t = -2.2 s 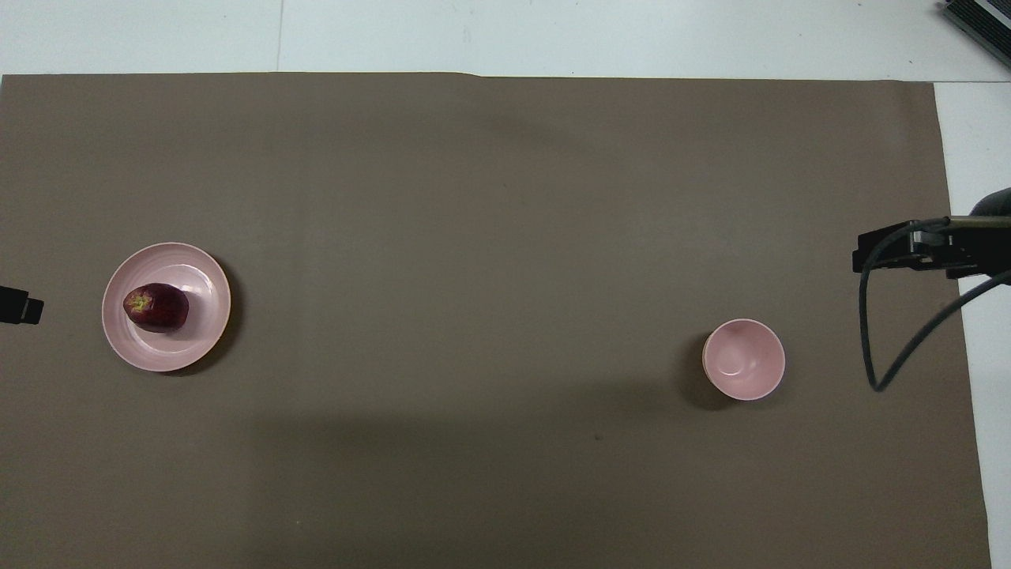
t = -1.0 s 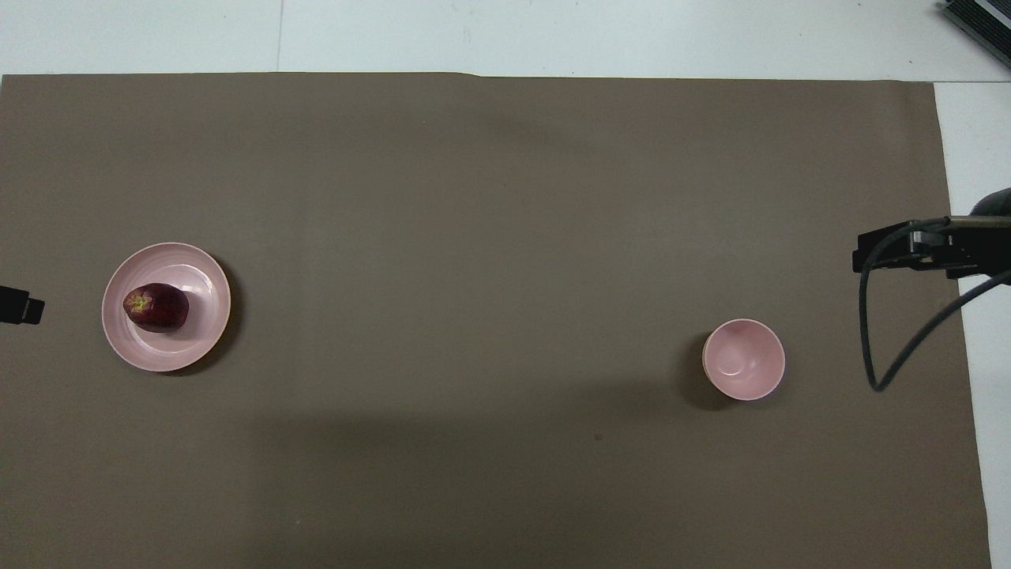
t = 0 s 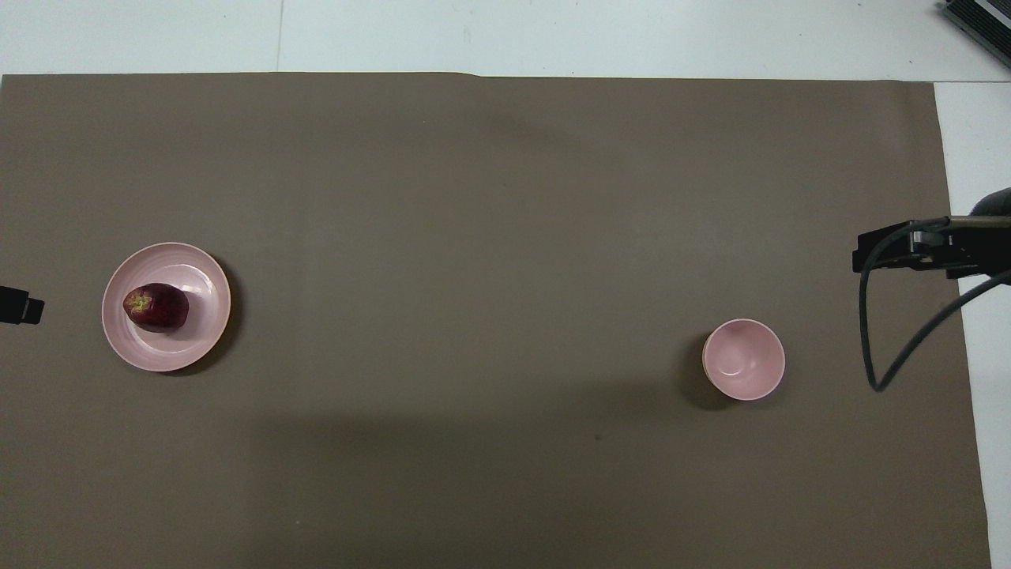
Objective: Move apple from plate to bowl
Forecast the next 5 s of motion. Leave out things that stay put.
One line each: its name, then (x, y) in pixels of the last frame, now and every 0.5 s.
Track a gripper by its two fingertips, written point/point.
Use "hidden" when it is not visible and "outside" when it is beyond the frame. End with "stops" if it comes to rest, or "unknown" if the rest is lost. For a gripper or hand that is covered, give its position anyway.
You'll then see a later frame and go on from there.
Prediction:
dark red apple: (156, 307) (156, 307) (156, 307) (156, 307) (156, 307) (156, 307) (156, 307) (157, 305) (158, 304) (209, 290) (302, 293)
robot's left gripper: (29, 310)/outside (29, 310)/outside (31, 310)/outside (36, 292)/outside (64, 281)/outside (132, 283)/(64, 275) (169, 296)/(110, 291) (168, 300)/(127, 296) (167, 293)/(129, 289) (206, 278)/(168, 276) (308, 278)/(272, 281)
robot's right gripper: (946, 266)/(858, 261) (946, 266)/(858, 261) (946, 266)/(858, 261) (947, 276)/(859, 271) (893, 280)/(813, 274) (791, 268)/(722, 253) (695, 271)/(635, 248) (628, 291)/(575, 255) (568, 295)/(522, 248) (502, 296)/(469, 234) (435, 317)/(404, 256)

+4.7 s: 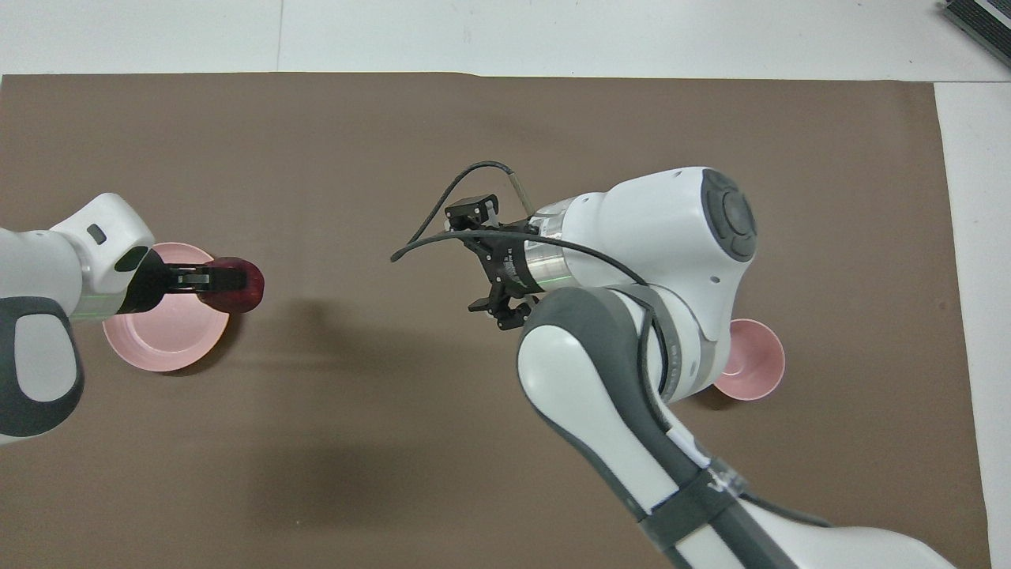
dark red apple: (231, 284) (335, 297) (375, 299) (383, 287) (386, 283) (397, 280) (420, 277) (551, 272) (576, 272) (690, 295) (740, 356)
robot's left gripper: (234, 276)/(197, 276) (338, 283)/(302, 287) (384, 289)/(347, 294) (396, 273)/(358, 281) (400, 269)/(357, 279) (402, 264)/(345, 277) (352, 242)/(289, 255) (244, 233)/(175, 234) (159, 219)/(75, 212) (79, 246)/outside (62, 261)/outside
robot's right gripper: (474, 301)/(443, 238) (420, 321)/(393, 259) (398, 321)/(379, 258) (401, 319)/(380, 258) (398, 309)/(381, 261) (403, 305)/(386, 257) (482, 291)/(457, 245) (578, 282)/(542, 245) (677, 268)/(631, 253) (738, 295)/(691, 294) (769, 332)/(725, 335)

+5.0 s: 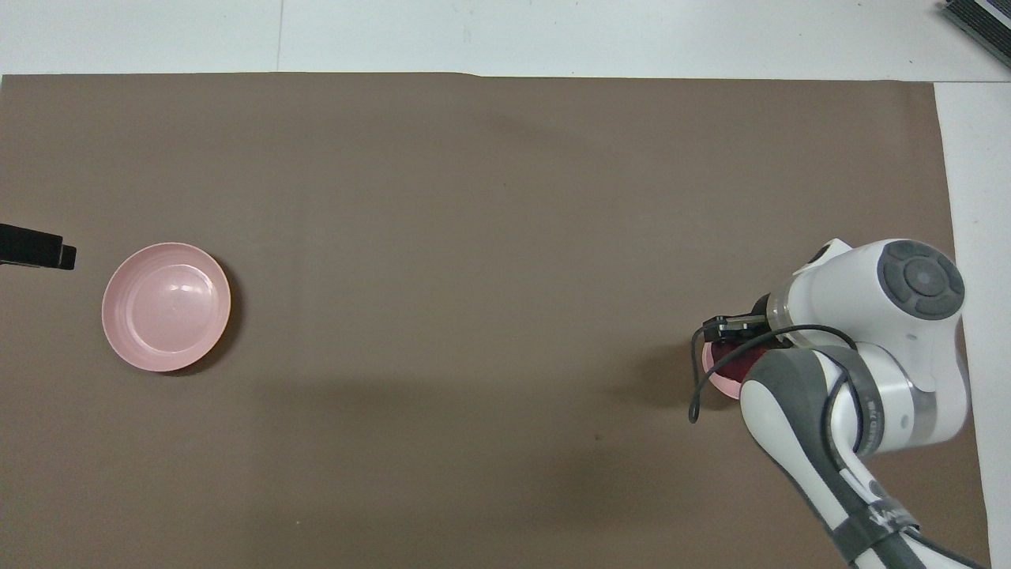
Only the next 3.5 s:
robot's right gripper: (767, 332)/(722, 334) (773, 339)/(721, 342) (841, 304)/(774, 304) (926, 287)/(843, 279) (942, 263)/(856, 255) (931, 258)/(845, 254) stops

